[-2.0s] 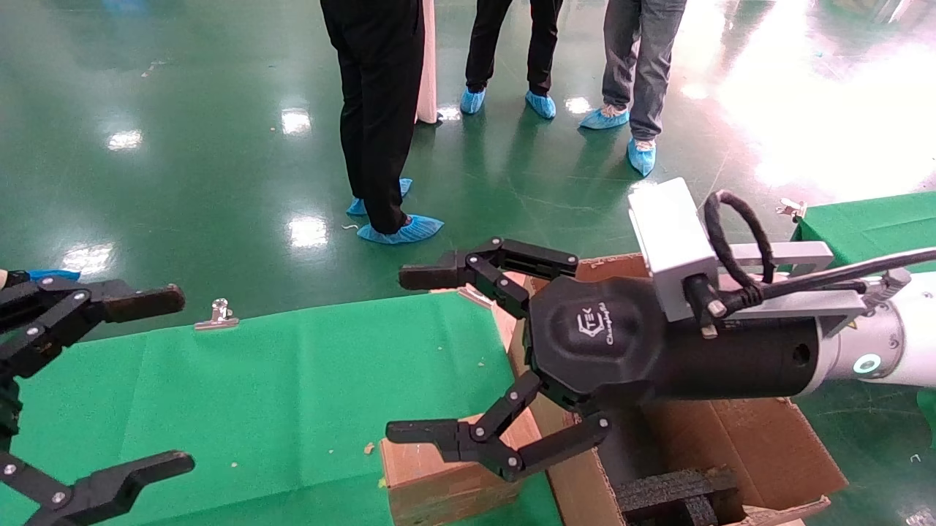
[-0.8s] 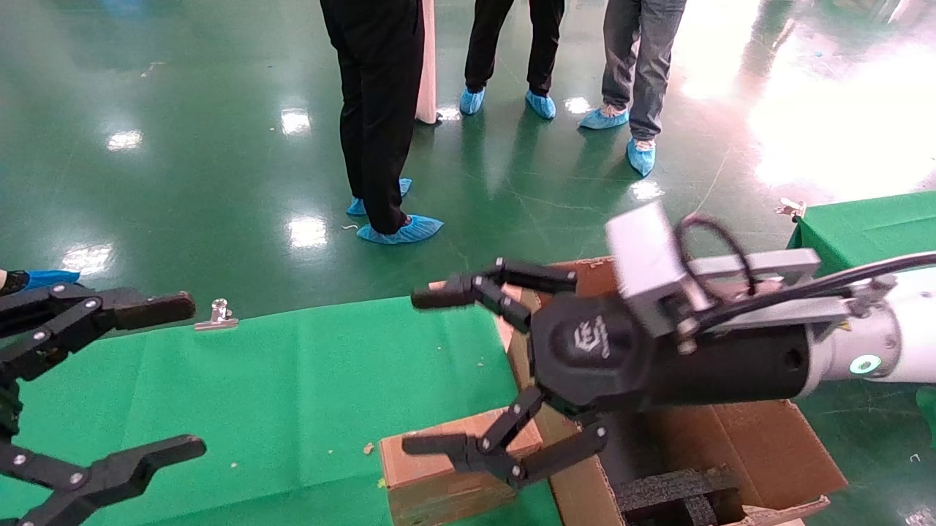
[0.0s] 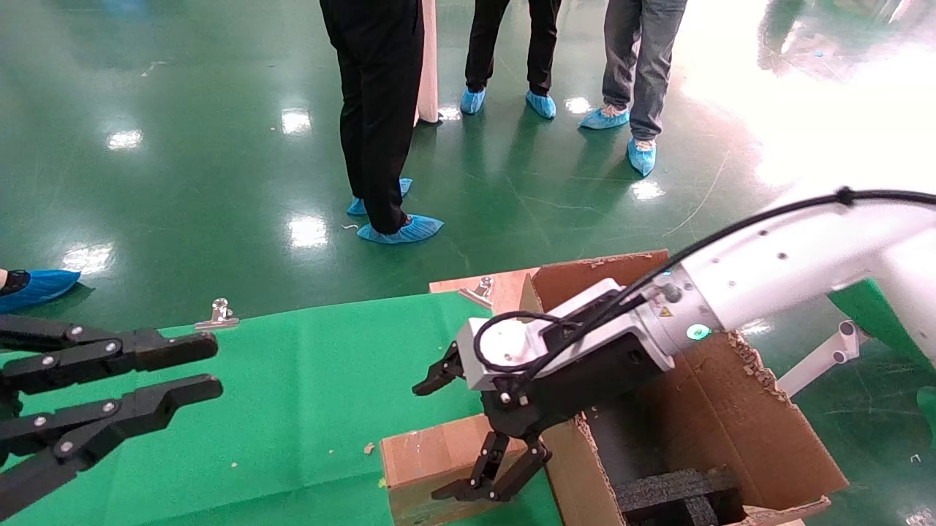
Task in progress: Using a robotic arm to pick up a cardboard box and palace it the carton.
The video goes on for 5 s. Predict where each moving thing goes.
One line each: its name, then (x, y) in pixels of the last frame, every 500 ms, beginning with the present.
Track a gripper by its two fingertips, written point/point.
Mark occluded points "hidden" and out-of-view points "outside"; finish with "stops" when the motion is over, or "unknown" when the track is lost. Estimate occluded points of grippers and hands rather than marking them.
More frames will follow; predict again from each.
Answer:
small brown cardboard box: (459, 470) (459, 470) (459, 470) (459, 470) (460, 471) (462, 472) (461, 449) (458, 334) (490, 234) (568, 211) (678, 275)
robot's left gripper: (106, 417)/(102, 363) (109, 394)/(108, 382) (108, 400)/(107, 376) (101, 430)/(96, 353) (81, 466)/(75, 333) (71, 479)/(66, 327) stops
robot's right gripper: (437, 489)/(420, 404) (473, 490)/(445, 420) (495, 473)/(460, 412) (495, 470)/(461, 411) (489, 468)/(462, 421) (479, 459)/(466, 436) (471, 404)/(464, 390) (476, 287)/(470, 273) (492, 212)/(487, 198) (587, 196)/(583, 183) (702, 255)/(699, 242)

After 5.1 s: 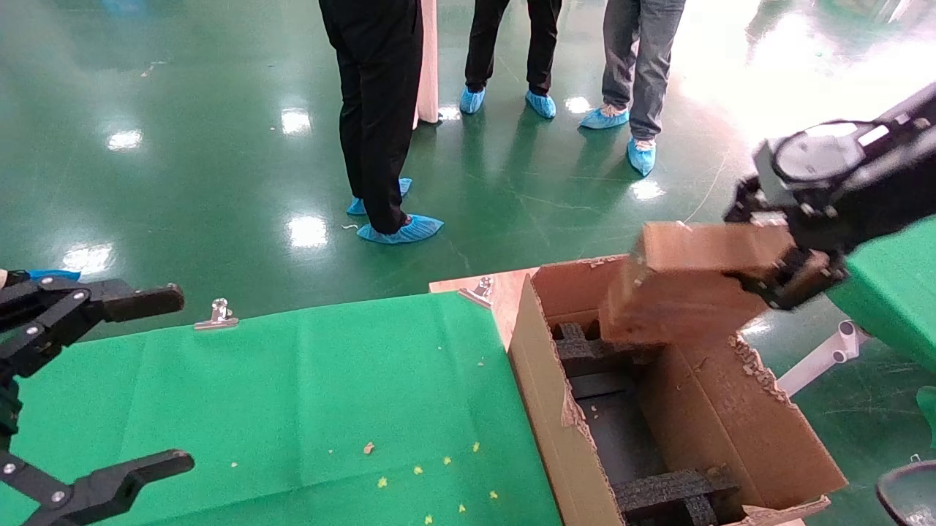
small brown cardboard box: (693, 285) (733, 340) (729, 341) (735, 348) (738, 355) (730, 359) (725, 361) (723, 359) (714, 373) (707, 384) (702, 393)
robot's right gripper: (713, 265)/(710, 252) (755, 322)/(751, 310) (746, 322)/(745, 311) (746, 321)/(752, 314) (742, 328)/(750, 325) (735, 329)/(743, 326) (736, 327)/(744, 325) (728, 332)/(737, 330) (718, 348)/(726, 346) (708, 363)/(716, 361) (704, 378)/(712, 375)

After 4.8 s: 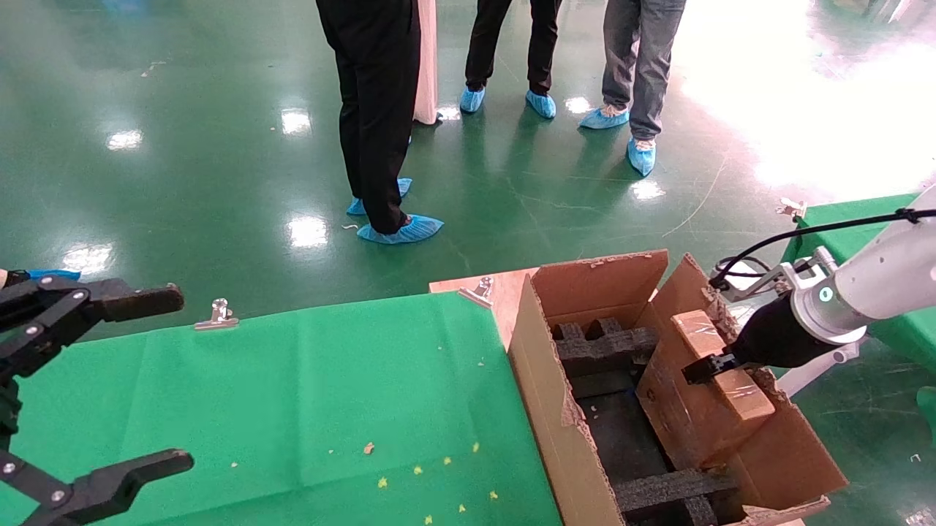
small brown cardboard box: (702, 390) (701, 399) (699, 408) (696, 413) (695, 416) (693, 416) (689, 408) (668, 419) stops
robot's right gripper: (705, 372)/(712, 370) (706, 390)/(713, 387) (705, 402)/(712, 399) (700, 414)/(708, 411) (698, 416)/(706, 413) (695, 417)/(708, 411) (687, 411)/(715, 398) (680, 385)/(720, 367) (657, 302)/(700, 282) (607, 244)/(647, 224) (541, 284)/(575, 261)

